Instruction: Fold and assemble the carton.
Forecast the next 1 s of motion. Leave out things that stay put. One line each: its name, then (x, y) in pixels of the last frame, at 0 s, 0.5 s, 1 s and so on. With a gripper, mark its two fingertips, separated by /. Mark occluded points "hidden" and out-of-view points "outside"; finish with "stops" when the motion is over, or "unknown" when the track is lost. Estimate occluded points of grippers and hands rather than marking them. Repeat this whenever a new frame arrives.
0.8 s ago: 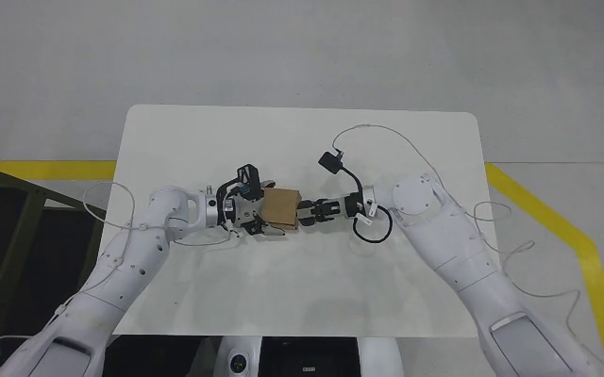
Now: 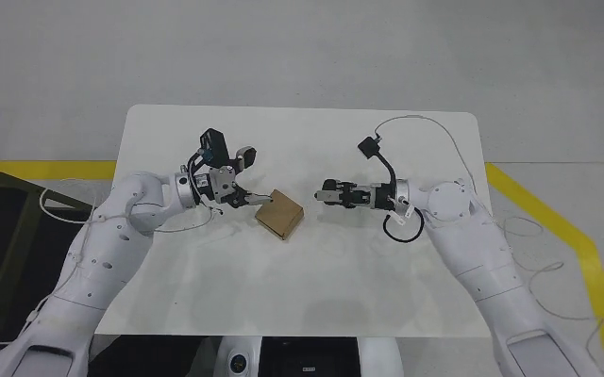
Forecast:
robot's left gripper: (255, 152)/(271, 203) (218, 120)/(245, 163) (199, 94)/(230, 136)
robot's right gripper: (317, 196)/(322, 191) (370, 149)/(374, 131) (402, 114)/(426, 91)

